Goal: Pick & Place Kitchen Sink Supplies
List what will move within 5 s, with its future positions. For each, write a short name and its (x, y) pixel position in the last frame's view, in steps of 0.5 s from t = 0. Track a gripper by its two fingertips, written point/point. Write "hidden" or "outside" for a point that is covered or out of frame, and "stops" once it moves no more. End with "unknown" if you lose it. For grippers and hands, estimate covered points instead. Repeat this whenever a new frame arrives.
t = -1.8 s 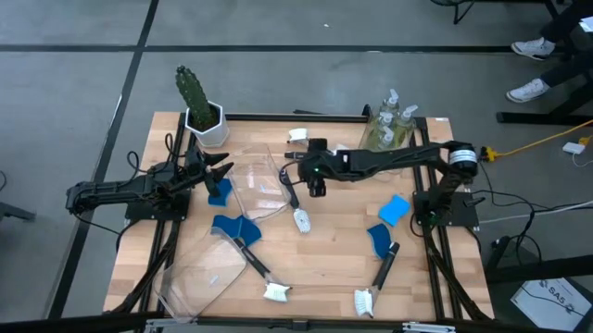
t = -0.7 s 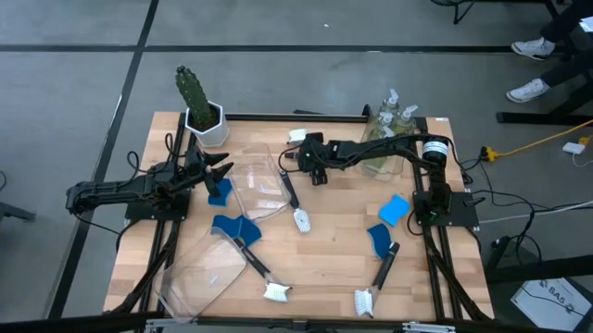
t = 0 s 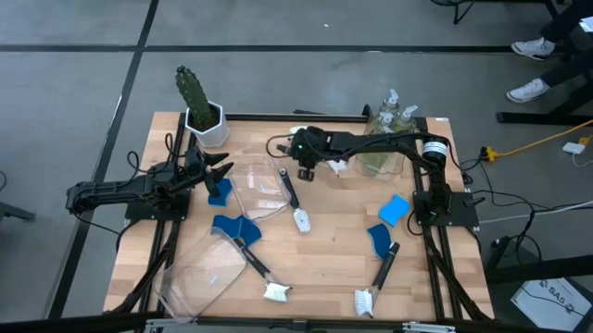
black-handled dish brush: (312, 158) (292, 151) (271, 143) (263, 149) (260, 159) (257, 169) (257, 176) (258, 171) (256, 178) (255, 184) (255, 184)
robot's right gripper: (301, 158)/(302, 153) (276, 146)/(279, 141) (258, 137)/(260, 135) (251, 139)/(254, 138) (256, 152)/(259, 151) (254, 159)/(259, 158) (252, 163)/(259, 160) (254, 156)/(263, 149) (245, 150)/(249, 131) (255, 139)/(263, 123) (301, 142)/(310, 126)

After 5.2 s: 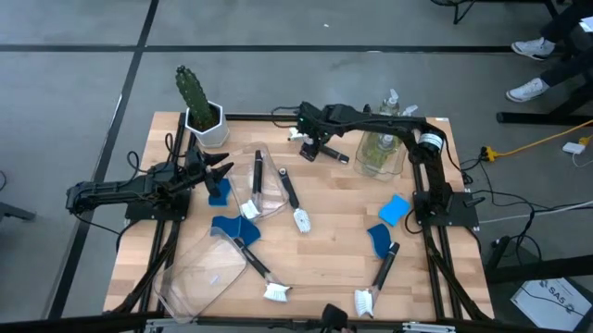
black-handled dish brush: (319, 145) (318, 146) (310, 151) (287, 152) (265, 153) (250, 156) (255, 161) (257, 169) (254, 180) (252, 186) (252, 186)
robot's right gripper: (308, 149)/(317, 134) (317, 158)/(326, 144) (312, 162)/(315, 158) (281, 157)/(284, 156) (260, 157)/(262, 158) (249, 166)/(253, 165) (255, 171)/(260, 170) (256, 175)/(263, 171) (251, 170)/(264, 165) (260, 169)/(271, 166) (288, 179)/(300, 173)

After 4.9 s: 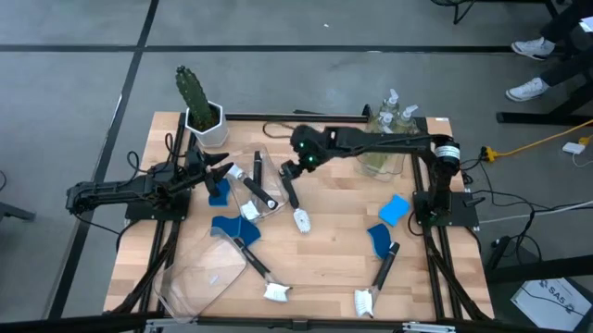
black-handled dish brush: (295, 201) (295, 201) (295, 201) (298, 207) (300, 212) (302, 211) (308, 208) (315, 205) (313, 195) (299, 178) (285, 160)
robot's right gripper: (285, 174)/(297, 168) (298, 195)/(311, 189) (297, 207)/(309, 200) (318, 214)/(330, 206) (326, 202)/(337, 197) (298, 213)/(305, 208) (292, 216)/(300, 210) (308, 211)/(316, 206) (317, 206)/(323, 203) (291, 176)/(297, 174) (272, 159)/(276, 158)

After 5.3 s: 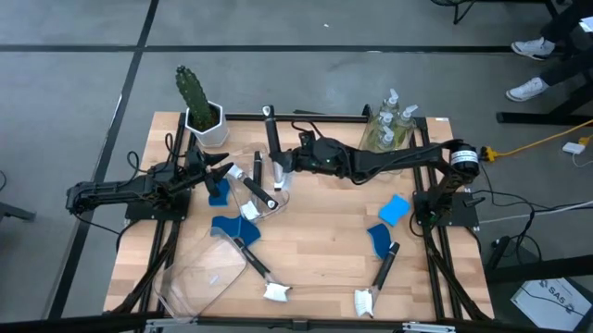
black-handled dish brush: (255, 185) (255, 185) (255, 185) (255, 185) (255, 185) (255, 185) (255, 185) (254, 183) (252, 177) (251, 172) (251, 168)
black-handled dish brush: (252, 186) (252, 186) (251, 186) (251, 186) (251, 186) (251, 186) (251, 186) (250, 183) (249, 177) (246, 171) (243, 167)
black-handled dish brush: (276, 149) (269, 155) (261, 161) (254, 167) (254, 167) (254, 167) (254, 167) (252, 165) (249, 160) (245, 155) (242, 152)
clear plastic container: (258, 183) (258, 183) (258, 183) (258, 183) (258, 183) (258, 183) (258, 183) (256, 180) (254, 173) (251, 168) (248, 164)
robot's right gripper: (270, 154)/(274, 154) (254, 170)/(258, 168) (257, 172)/(264, 168) (253, 174)/(261, 168) (251, 195)/(255, 189) (254, 211)/(254, 210) (278, 222)/(278, 222) (272, 219)/(272, 219) (275, 202)/(276, 202) (288, 174)/(289, 173) (277, 173)/(277, 173)

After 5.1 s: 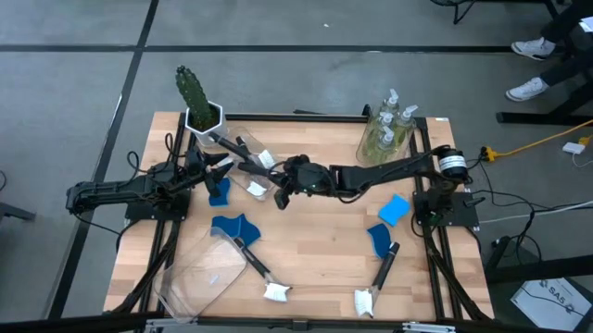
black-handled dish brush: (251, 167) (251, 167) (251, 167) (255, 169) (265, 178) (272, 179) (280, 180) (286, 182) stops
black-handled dish brush: (243, 166) (243, 166) (243, 166) (246, 168) (260, 181) (272, 182) (283, 182) (291, 183) stops
black-handled dish brush: (242, 152) (242, 152) (242, 152) (246, 154) (253, 164) (263, 169) (273, 174) (279, 176) stops
clear plastic container: (247, 164) (247, 164) (247, 164) (250, 165) (262, 175) (271, 176) (280, 177) (286, 178) stops
robot's right gripper: (271, 176)/(271, 176) (263, 187)/(263, 187) (266, 186)/(266, 186) (279, 186)/(279, 186) (299, 177)/(299, 177) (310, 154)/(310, 154) (292, 161)/(293, 161) (278, 223)/(278, 222) (331, 253)/(333, 246) (352, 286)/(362, 270) (379, 286)/(396, 280)

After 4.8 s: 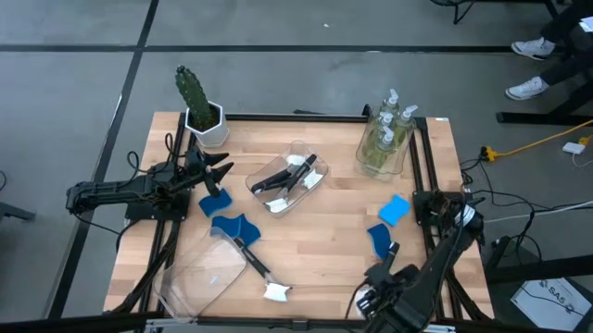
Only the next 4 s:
black-handled dish brush: (377, 281) (377, 281) (372, 276) (343, 243) (314, 211) (285, 179) stops
dark blue sponge: (380, 240) (380, 240) (372, 236) (367, 234) (362, 233) (357, 231) stops
robot's right gripper: (375, 290)/(390, 280) (369, 280)/(386, 277) (362, 272)/(374, 272) (361, 270)/(367, 269) (324, 225)/(331, 223) (286, 179)/(288, 173) (280, 180)/(277, 173) (288, 189)/(285, 184) (291, 185)/(286, 175)

